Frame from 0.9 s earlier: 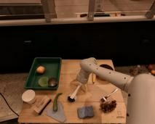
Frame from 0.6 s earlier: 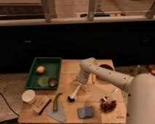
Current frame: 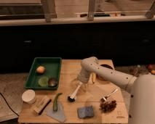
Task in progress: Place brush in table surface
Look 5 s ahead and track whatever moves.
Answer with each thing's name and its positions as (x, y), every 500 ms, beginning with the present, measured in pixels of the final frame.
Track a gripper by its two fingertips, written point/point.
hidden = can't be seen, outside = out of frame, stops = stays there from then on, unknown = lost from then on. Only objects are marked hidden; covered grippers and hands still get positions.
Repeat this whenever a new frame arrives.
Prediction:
robot's right gripper: (86, 92)/(73, 83) (87, 90)/(74, 82) (87, 89)/(74, 81) stops

